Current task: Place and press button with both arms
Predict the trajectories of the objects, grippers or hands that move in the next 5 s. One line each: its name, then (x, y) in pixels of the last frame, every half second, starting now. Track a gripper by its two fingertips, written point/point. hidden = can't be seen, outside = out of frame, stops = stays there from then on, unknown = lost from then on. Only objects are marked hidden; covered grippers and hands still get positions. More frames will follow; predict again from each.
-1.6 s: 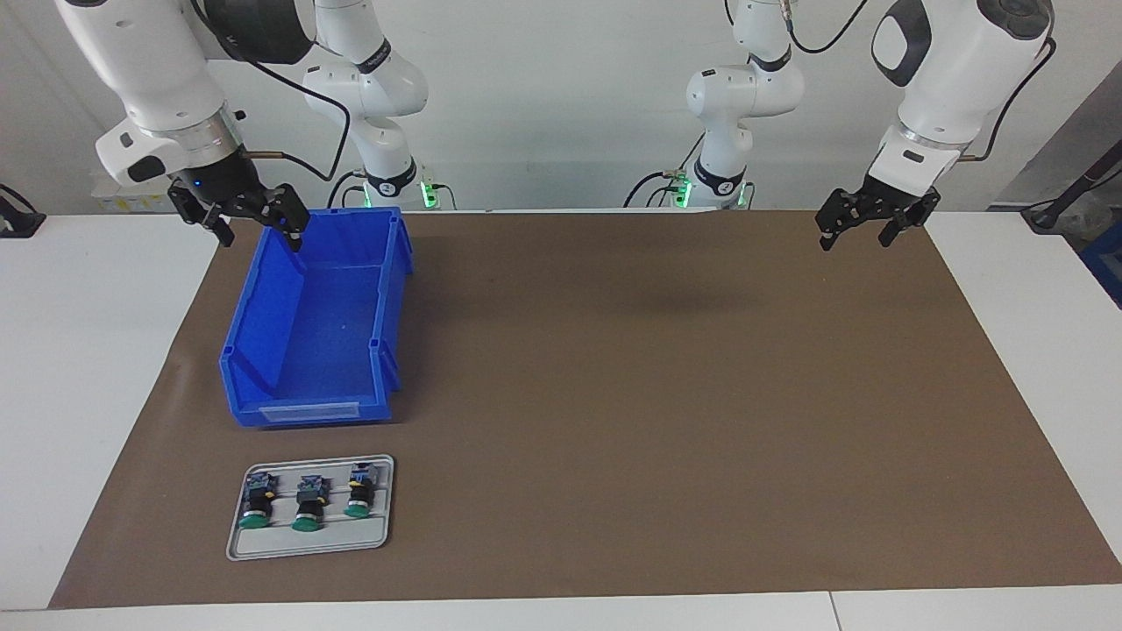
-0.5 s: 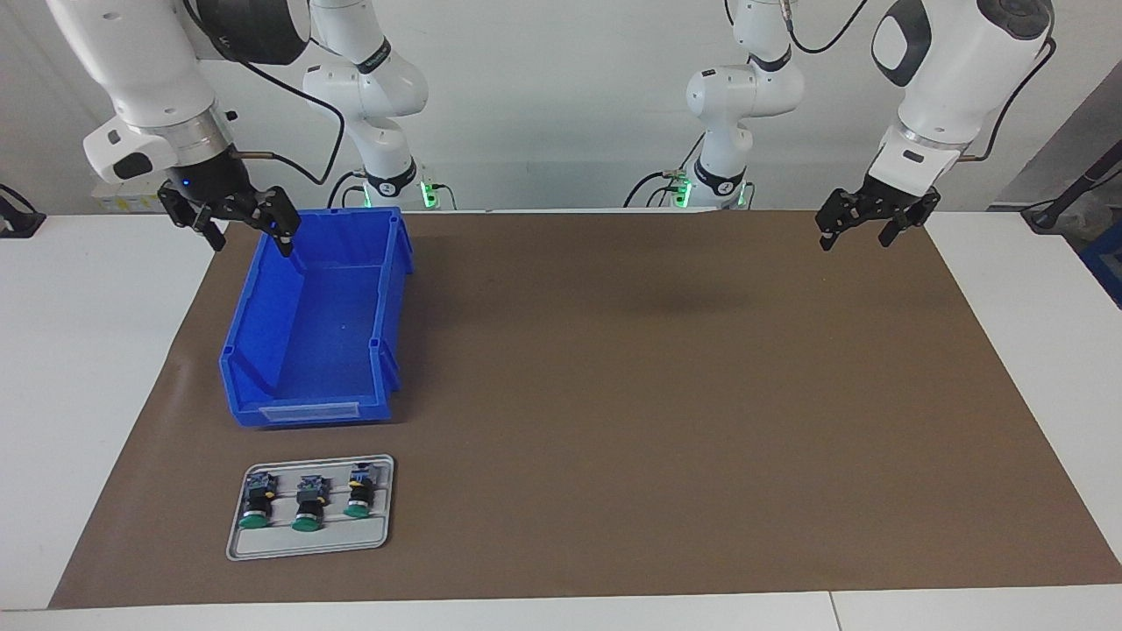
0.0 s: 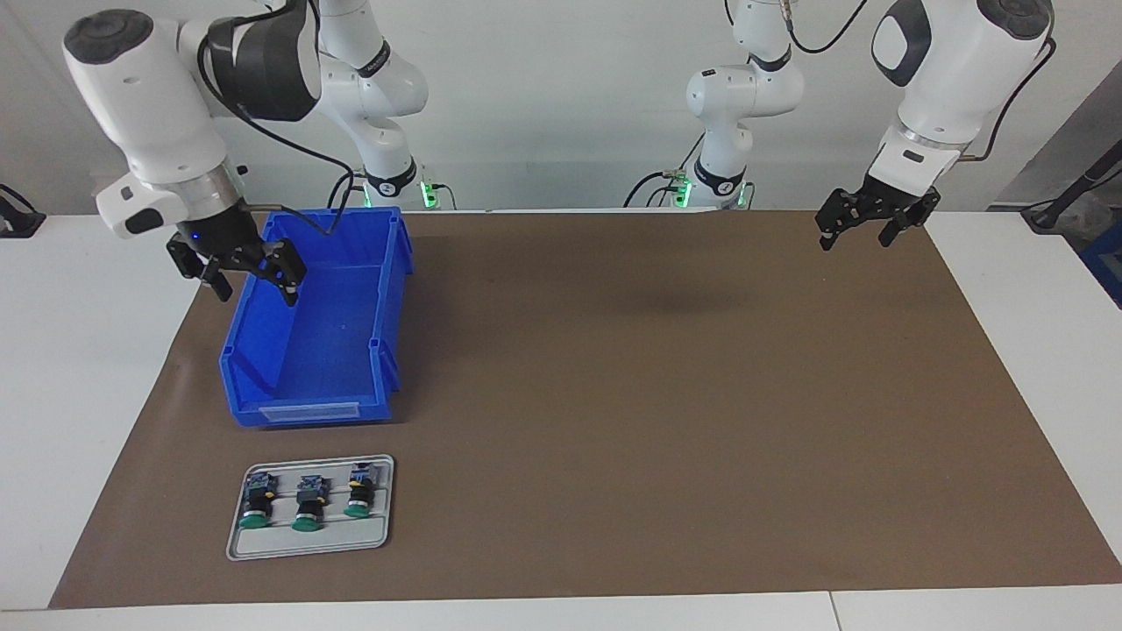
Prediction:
green-capped push button: (310, 503) (310, 503) (310, 503) (310, 503) (310, 503) (310, 503) (306, 502) (297, 495) (315, 466) (453, 403) (537, 372)
robot's right gripper: (232, 312)/(293, 316) (244, 409)/(301, 413) (262, 476)/(314, 479) (282, 502)/(331, 504) (275, 510)/(324, 511) (283, 513)/(330, 514) (299, 515)/(320, 515) (281, 501)/(301, 502) (351, 441)/(369, 447) (445, 402)/(458, 414) (527, 370)/(533, 385)

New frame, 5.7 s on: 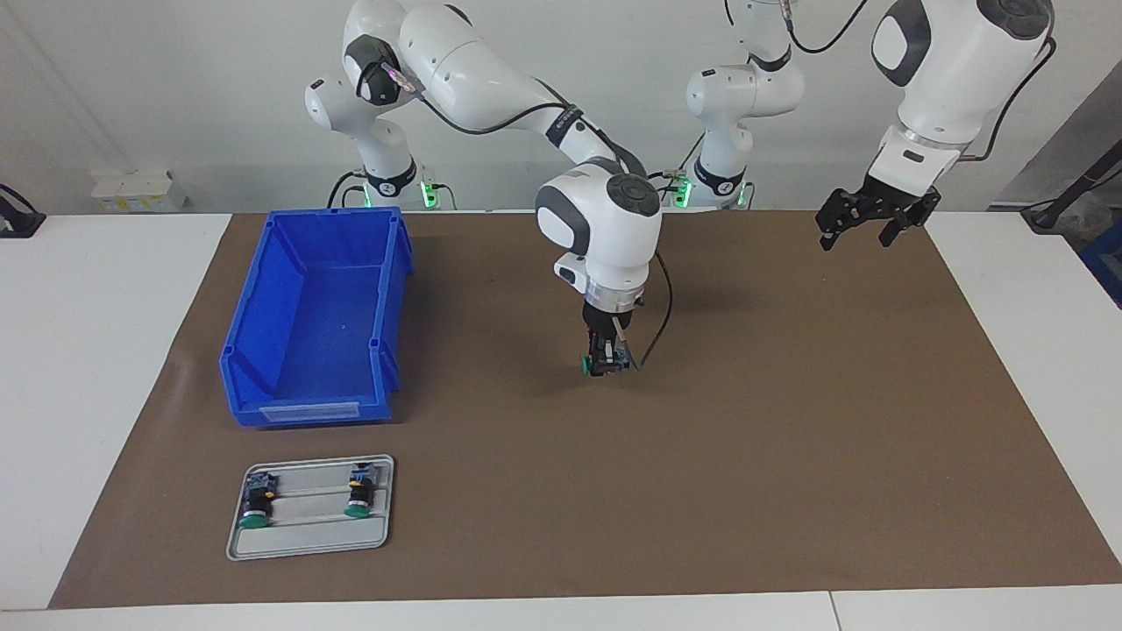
robot's left gripper: (829, 245)/(884, 240) (828, 244)/(884, 242) (824, 237)/(884, 254) (800, 239)/(848, 271) (711, 284)/(737, 317) (652, 301)/(672, 335) (603, 330)/(622, 364) (603, 350)/(622, 382) (592, 348)/(608, 380) (587, 350)/(604, 381) (588, 360)/(599, 380)
robot's right gripper: (595, 361)/(597, 375) (600, 367)/(601, 381) (601, 364)/(602, 381) (603, 344)/(606, 382) (550, 334)/(554, 374) (452, 312)/(466, 353) (365, 282)/(400, 312) (290, 289)/(342, 303) (263, 265)/(322, 272) stops

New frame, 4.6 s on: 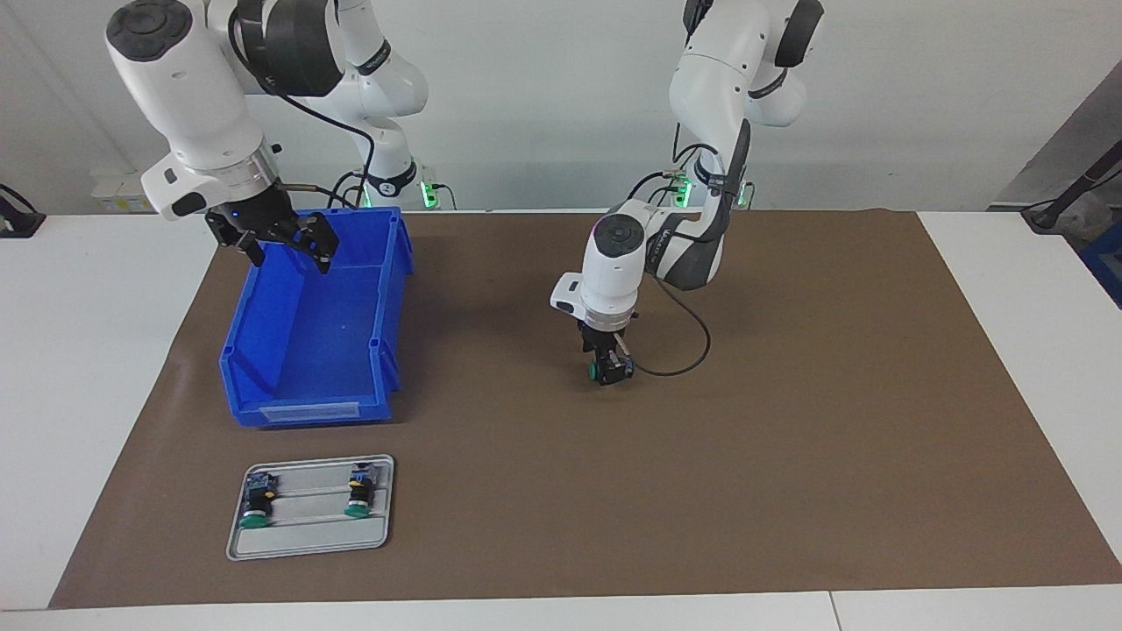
green-capped push button: (612, 368) (610, 366) (615, 368) (636, 378) (678, 367) (722, 355) (766, 343) (747, 326) (728, 321) (710, 328) (683, 341)
robot's left gripper: (587, 351)/(603, 382) (589, 361)/(599, 379) (594, 366)/(603, 381) (615, 380)/(628, 396) (665, 383)/(682, 400) (724, 358)/(738, 378) (755, 337)/(766, 358) (725, 313)/(736, 332) (716, 310)/(727, 328) (690, 313)/(701, 331) (672, 333)/(683, 350)

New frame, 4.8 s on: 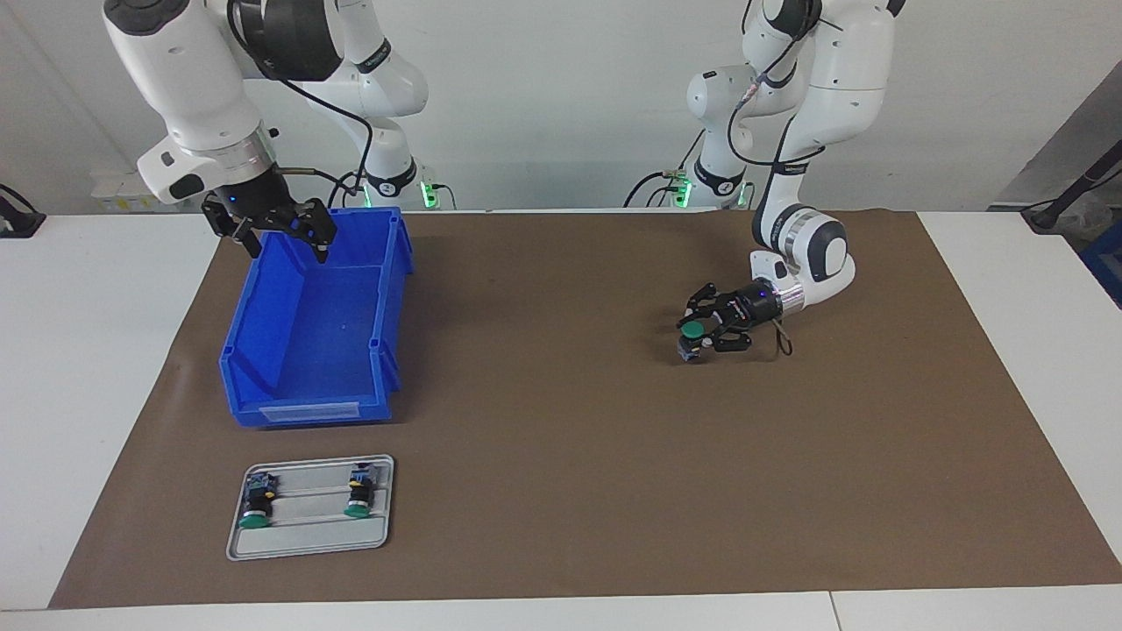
green-capped push button: (691, 340) (667, 343) (654, 342) (624, 338) stops
robot's left gripper: (679, 329)/(690, 346) (656, 331)/(666, 347) (639, 329)/(648, 345) (611, 324)/(619, 341) (607, 326)/(615, 343) (607, 326)/(615, 344) (608, 323)/(621, 349) (608, 317)/(627, 354) (610, 317)/(629, 355) (613, 319)/(634, 357) (632, 321)/(653, 359)

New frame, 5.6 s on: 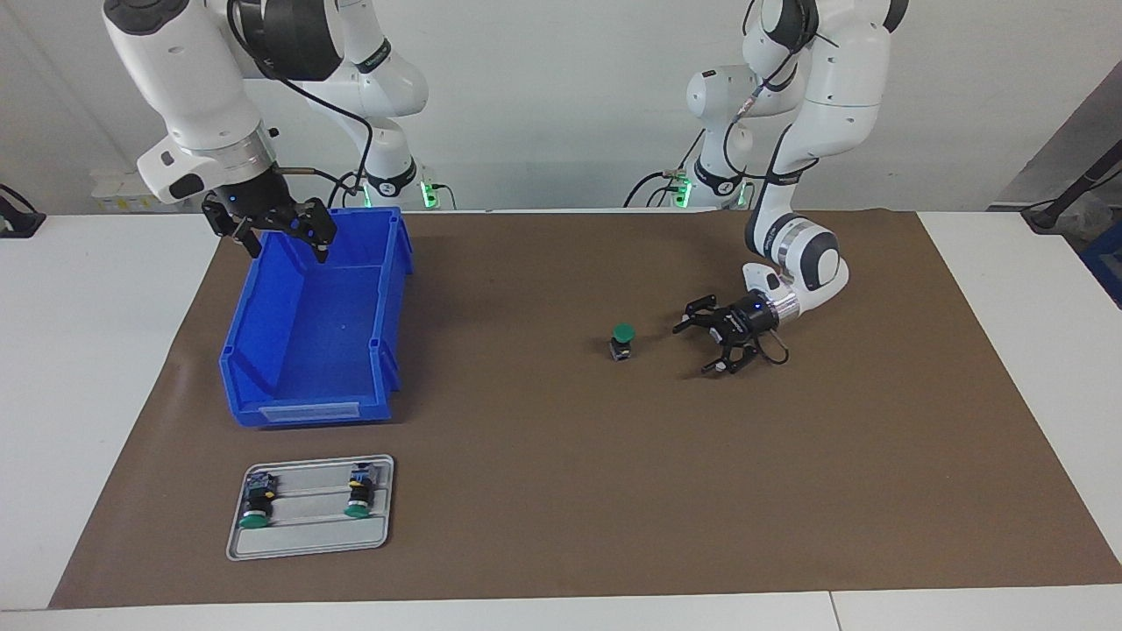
robot's left gripper: (700, 342)/(731, 379) (772, 355)/(804, 401) (812, 311)/(843, 364) (765, 276)/(807, 317) (689, 280)/(738, 297) (654, 290)/(658, 291) (640, 314)/(640, 314) (621, 332)/(621, 332) (621, 333)/(621, 333) (621, 335)/(622, 335) (684, 327)/(689, 327)

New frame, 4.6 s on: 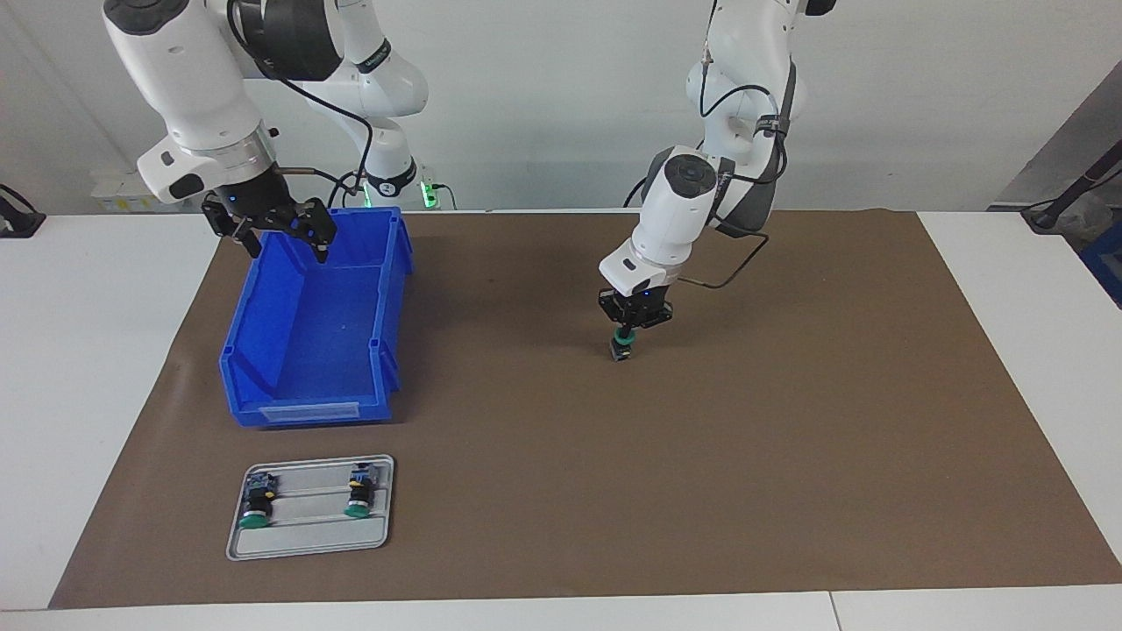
robot's left gripper: (622, 334)/(623, 334) (702, 326)/(710, 327) (822, 307)/(859, 307) (834, 280)/(868, 281) (841, 272)/(875, 272) (834, 269)/(866, 268) (830, 271)/(869, 270) (847, 261)/(895, 262) (845, 260)/(893, 259) stops
robot's right gripper: (259, 252)/(320, 258) (259, 252)/(320, 258) (263, 253)/(323, 257) (302, 252)/(356, 260) (402, 246)/(444, 267) (494, 259)/(525, 286) (554, 279)/(577, 306) (582, 297)/(602, 325) (611, 315)/(629, 343) (615, 321)/(631, 347) (616, 324)/(631, 347)

